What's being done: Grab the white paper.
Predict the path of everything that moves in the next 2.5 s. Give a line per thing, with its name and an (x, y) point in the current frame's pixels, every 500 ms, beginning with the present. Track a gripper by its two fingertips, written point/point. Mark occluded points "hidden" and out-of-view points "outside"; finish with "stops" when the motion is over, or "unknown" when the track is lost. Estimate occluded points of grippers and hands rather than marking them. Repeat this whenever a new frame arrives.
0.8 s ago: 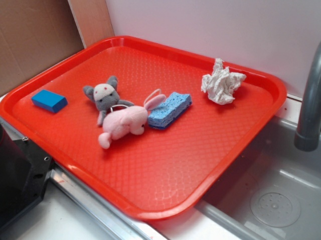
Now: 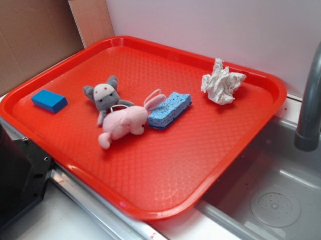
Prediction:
crumpled white paper: (222, 83) (222, 83) (222, 83) (222, 83) (224, 86) (204, 76)
robot's right gripper: outside (128, 32)/(167, 34) (185, 68)/(226, 71) (206, 85)/(245, 90) (214, 94)/(238, 98) (212, 98)/(224, 100)

